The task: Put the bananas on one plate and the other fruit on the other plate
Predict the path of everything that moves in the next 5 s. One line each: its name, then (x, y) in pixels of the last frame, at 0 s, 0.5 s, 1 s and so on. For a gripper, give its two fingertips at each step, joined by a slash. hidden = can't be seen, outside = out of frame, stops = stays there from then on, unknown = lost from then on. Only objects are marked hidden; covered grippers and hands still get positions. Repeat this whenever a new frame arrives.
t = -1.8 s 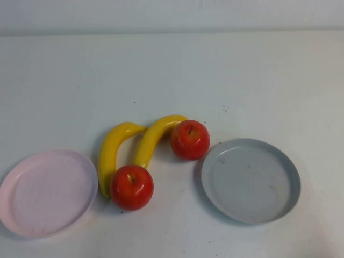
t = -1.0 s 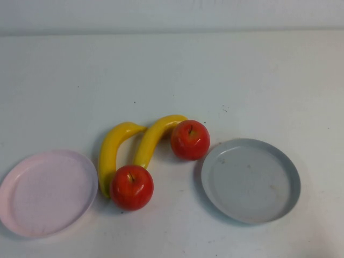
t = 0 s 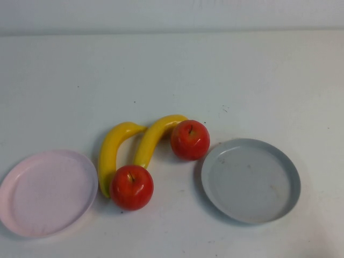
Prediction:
red apple: (132, 188) (132, 188) (132, 188) (132, 188) (132, 188) (129, 186) (130, 187) (132, 188) (127, 174) (121, 156) (94, 151)
robot's left gripper: outside (49, 194)/(49, 194) (123, 200)/(124, 201) (111, 154)/(137, 187) (128, 163)/(149, 196) (129, 173)/(149, 204) (130, 169)/(150, 200) (126, 164)/(147, 194) (129, 171)/(149, 199) (135, 173)/(152, 197) (79, 134)/(107, 146)

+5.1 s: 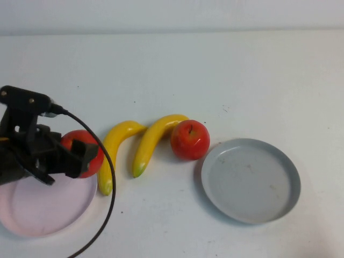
red apple: (82, 154) (62, 177) stops
red apple: (190, 140) (190, 140) (190, 140) (190, 140) (190, 140) (190, 140) (190, 140) (190, 140) (178, 138) (113, 132) (69, 149)
robot's left gripper: (66, 140)/(95, 148) (49, 163)/(79, 170) (36, 141)/(72, 149) (124, 116)/(154, 139) (170, 122)/(187, 151) (191, 108)/(205, 137) (199, 115)/(211, 144) (198, 121)/(211, 149) (199, 112)/(211, 136) (130, 92)/(157, 110) (17, 124)/(54, 138)

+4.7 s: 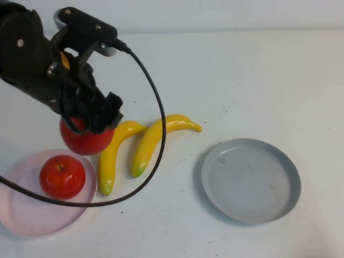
red apple: (87, 130) (57, 161) (26, 192) (23, 208) (24, 208) stops
robot's left gripper: (84, 103)/(114, 121) outside/(33, 157) (2, 172)/(39, 175) (4, 182)/(45, 184) outside/(16, 144) outside outside outside outside outside outside

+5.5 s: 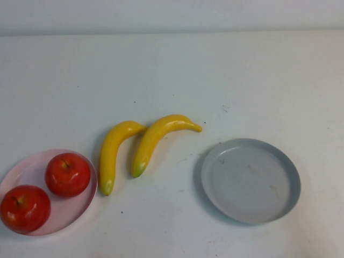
yellow banana: (156, 136) (156, 136) (156, 136) (156, 136) (156, 136) (156, 136) (169, 135) (172, 129) (188, 83) (257, 121) (283, 171)
robot's right gripper: outside outside outside (235, 118)/(235, 118) (167, 131)/(172, 131) (144, 129)/(167, 131) (153, 138)/(174, 138) (161, 139)/(175, 137) (164, 82)/(180, 79) (253, 135)/(272, 129) (263, 176)/(281, 175)

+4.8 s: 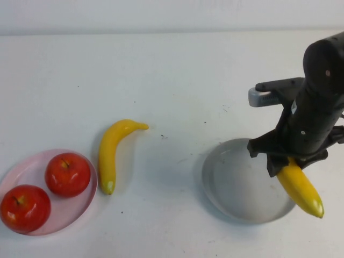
yellow banana: (290, 166) (273, 179) (269, 180) (266, 181) stops
yellow banana: (111, 149) (111, 149) (111, 149) (111, 149) (111, 149) (111, 149) (111, 149) (114, 148) (128, 143) (139, 124) (183, 142)
robot's right gripper: (273, 171)/(292, 169) (256, 184)/(273, 183) (251, 185)/(280, 182) (197, 131)/(221, 131) (141, 134)/(165, 135) (112, 135)/(134, 133) (101, 143)/(122, 141) (99, 145)/(121, 142) (117, 155)/(134, 151) (121, 109)/(138, 105) (214, 118)/(232, 116)

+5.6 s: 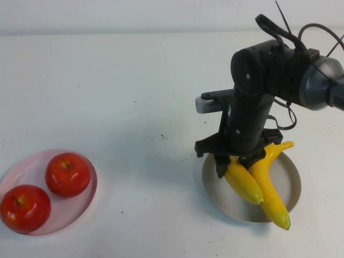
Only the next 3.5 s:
yellow banana: (236, 163) (236, 172) (235, 178) stops
robot's right gripper: (221, 173)/(238, 171) (210, 173)/(237, 170) (229, 134)/(230, 134) (315, 180)/(315, 180) outside outside outside outside

